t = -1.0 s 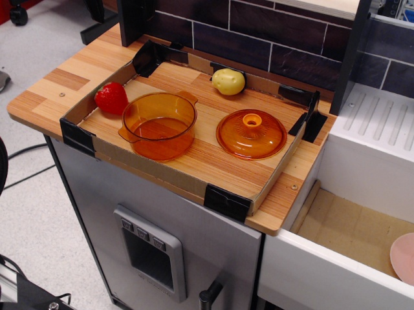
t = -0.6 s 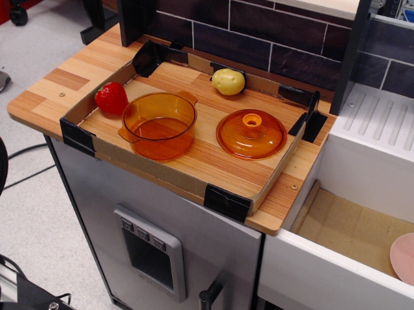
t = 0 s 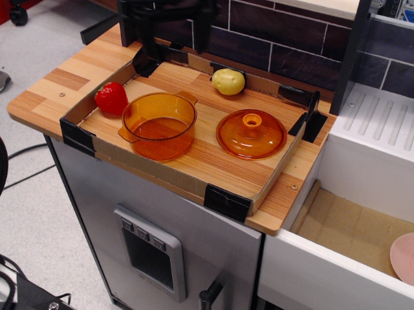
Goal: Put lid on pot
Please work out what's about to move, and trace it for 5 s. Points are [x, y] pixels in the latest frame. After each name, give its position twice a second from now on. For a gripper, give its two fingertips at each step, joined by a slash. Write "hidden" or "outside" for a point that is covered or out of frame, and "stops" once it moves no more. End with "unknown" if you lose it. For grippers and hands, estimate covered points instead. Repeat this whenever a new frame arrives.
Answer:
orange transparent lid: [251, 134] [251, 134] [251, 134] [251, 134] [251, 134] [251, 134] [251, 136] [234, 89] [188, 94] [163, 111] [155, 108]
black robot gripper: [151, 57]/[200, 52] [205, 75]/[253, 66] [230, 102]/[275, 94] [231, 120]/[274, 112] [230, 129]/[273, 123] [236, 132]/[271, 128] [244, 134]/[265, 131] [222, 86]/[247, 81] [173, 92]/[200, 87] [146, 110]/[173, 106] [141, 107]/[168, 103]

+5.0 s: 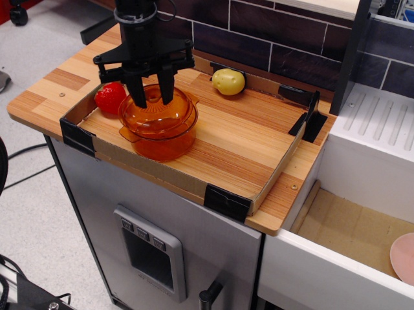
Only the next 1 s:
orange transparent lid: [155, 108] [160, 109] [163, 112]
black robot gripper: [141, 107]/[168, 103] [147, 108]/[173, 105] [150, 111]/[176, 108]

